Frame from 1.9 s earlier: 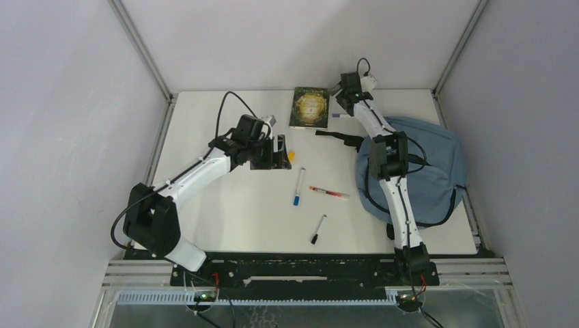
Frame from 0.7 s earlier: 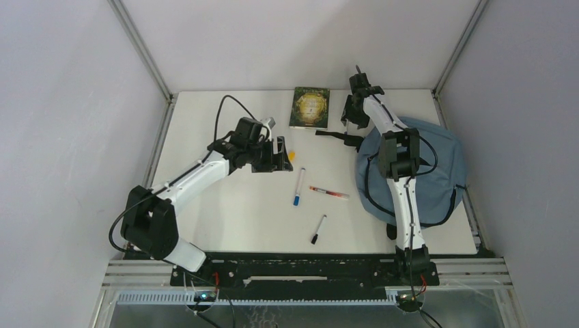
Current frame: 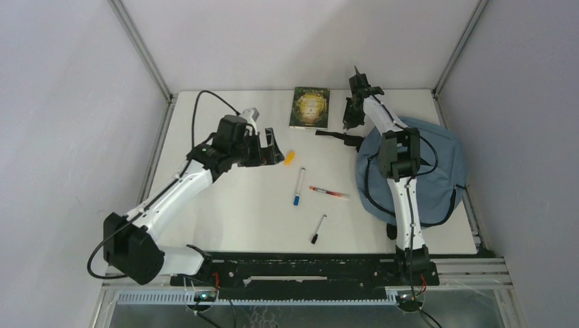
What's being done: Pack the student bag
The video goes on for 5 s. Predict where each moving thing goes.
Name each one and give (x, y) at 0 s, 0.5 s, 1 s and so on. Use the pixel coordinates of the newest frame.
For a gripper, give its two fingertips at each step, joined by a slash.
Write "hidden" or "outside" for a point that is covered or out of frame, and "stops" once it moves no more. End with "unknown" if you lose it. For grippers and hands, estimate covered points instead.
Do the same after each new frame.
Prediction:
purple-capped white marker: (347, 120) (334, 126) (313, 154) (305, 159) (307, 159) (324, 158) (346, 164) (345, 170) (344, 174) (344, 174) (363, 172)
robot's left gripper: (260, 159)/(282, 157) (259, 153)/(277, 148) (293, 161)/(306, 152) (302, 159)/(309, 152) (307, 157)/(307, 157) (336, 153)/(336, 153) (352, 160)/(352, 160) (352, 169)/(352, 169) (352, 171)/(352, 171) (352, 171)/(352, 171) (341, 171)/(356, 173)
robot's right gripper: (347, 128)/(347, 128) (335, 132)/(335, 132) (316, 162)/(316, 162) (305, 167)/(305, 167) (302, 168)/(307, 168) (387, 142)/(403, 151) (404, 160)/(415, 170) (361, 152)/(369, 158) (350, 153)/(355, 158) (348, 154)/(352, 158) (365, 157)/(365, 157)

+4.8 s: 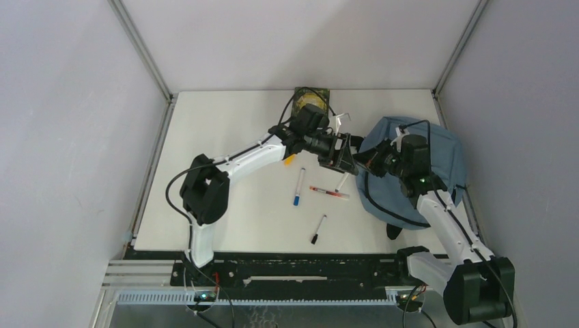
purple-capped white marker: (346, 175) (401, 167) (430, 164) hidden hidden hidden hidden hidden hidden hidden hidden
robot's left gripper: (345, 171)/(357, 172) (332, 164)/(348, 169) (321, 169)/(339, 175) (317, 172)/(335, 178) (314, 174)/(332, 180) (315, 172)/(332, 178) (290, 164)/(310, 167) (249, 162)/(271, 156) stops
robot's right gripper: (354, 157)/(354, 157) (422, 161)/(422, 161) (451, 168)/(451, 168) (445, 165)/(445, 165) (431, 165)/(430, 169) (439, 137)/(443, 155) (374, 141)/(389, 148) (325, 193)/(343, 195) (322, 219)/(342, 222) (327, 225)/(328, 225) (348, 193)/(348, 193)

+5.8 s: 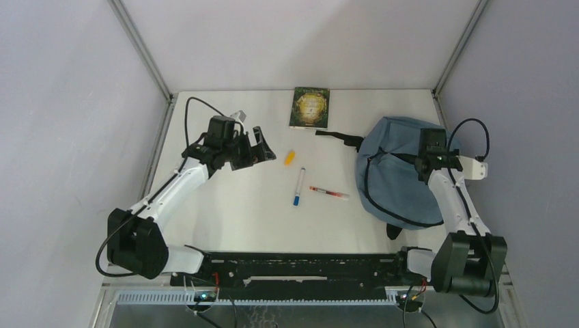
blue-capped white marker: (299, 187) (299, 187) (299, 187) (299, 187) (299, 187) (299, 187) (299, 187) (297, 186) (277, 183) (258, 180) (239, 177)
red and orange pen: (329, 192) (329, 192) (329, 192) (329, 192) (329, 192) (329, 192) (328, 192) (320, 188) (308, 183) stops
blue backpack: (411, 171) (408, 170) (406, 169) (406, 169) (406, 169) (407, 168) (406, 167) (400, 173) (394, 181) stops
robot's left gripper: (254, 163)/(274, 156) (254, 165)/(275, 159) (255, 166)/(275, 159) (284, 165)/(306, 165) (340, 182)/(360, 186) (346, 184)/(363, 186) (356, 170)/(356, 170) (347, 164)/(347, 164) (343, 161)/(343, 161) (317, 144)/(334, 146) (226, 160)/(249, 161)
robot's right gripper: (441, 164)/(441, 164) (428, 167)/(428, 167) (413, 163)/(413, 163) (415, 140)/(418, 156) (418, 148)/(429, 161) (412, 187)/(423, 199) (386, 201)/(395, 211) (351, 205)/(361, 214) (327, 192)/(339, 198) (355, 166)/(372, 172) (347, 169)/(363, 174)

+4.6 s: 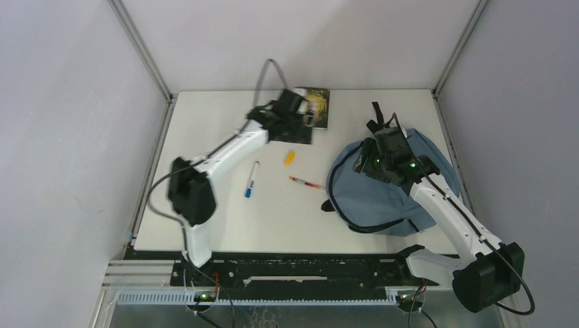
blue-capped white marker: (252, 179) (234, 177) (230, 175) (244, 170) (271, 156) (336, 173) (341, 171) (344, 168) (353, 171) (372, 184) (382, 190)
blue backpack: (394, 182) (394, 182) (394, 182) (394, 182) (394, 182) (394, 182) (390, 187) (386, 192) stops
robot's left gripper: (288, 138)/(310, 140) (227, 172)/(245, 173) (226, 178)/(235, 177) (245, 175)/(247, 175) (269, 162)/(272, 161) (336, 176)/(338, 176) (344, 194)/(346, 195) (337, 174)/(339, 174) (354, 174)/(356, 174) (371, 189)/(373, 189) (383, 192)/(385, 191)
robot's right gripper: (355, 167)/(371, 173) (346, 168)/(363, 174) (348, 166)/(364, 172) (360, 161)/(377, 166) (386, 162)/(403, 164) (400, 175)/(407, 175) (407, 175)/(407, 175) (402, 187)/(402, 187) (403, 183)/(407, 184) stops

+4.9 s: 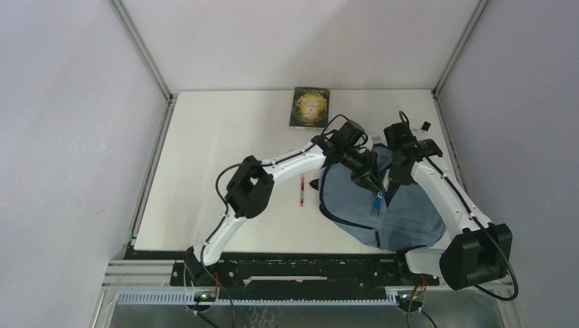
red and orange pen: (302, 188) (302, 188) (302, 188) (302, 188) (302, 188) (298, 188) (295, 187) (328, 184) (370, 184) (385, 189) (389, 187)
robot's left gripper: (382, 193)/(384, 192) (392, 184)/(395, 182) (383, 187)/(390, 184) (330, 192)/(338, 195) (290, 186)/(302, 189) (293, 189)/(303, 191) (296, 187)/(297, 187) (307, 169)/(307, 169) (372, 185)/(372, 185) (383, 191)/(383, 191) (388, 188)/(394, 184)

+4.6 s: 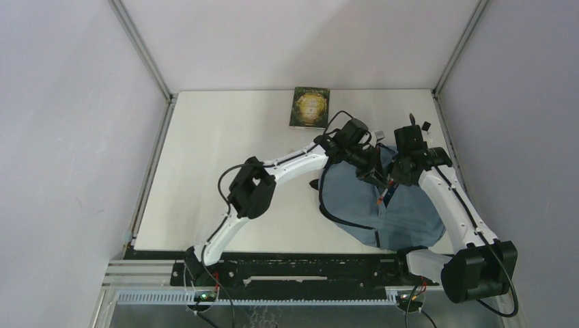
small yellow highlighter: hidden (289, 158) (289, 158) (289, 158) (289, 158) (289, 158) (319, 168) (361, 182) (383, 190) stops
robot's left gripper: (388, 186)/(388, 186) (387, 186)/(397, 182) (370, 186)/(377, 185) (286, 153)/(301, 157) (270, 157)/(284, 161) (284, 156)/(294, 159) (302, 160)/(302, 160) (378, 186)/(378, 186) (383, 189)/(392, 188) (382, 175)/(385, 175) (338, 159)/(346, 158)
robot's right gripper: (401, 181)/(401, 181) (401, 181)/(401, 181) (401, 181)/(401, 181) (399, 180)/(399, 180) (398, 180)/(398, 180) (398, 181)/(398, 181) (398, 181)/(398, 181) (398, 181)/(398, 181) (399, 181)/(399, 181) (399, 181)/(399, 181) (386, 182)/(392, 184)

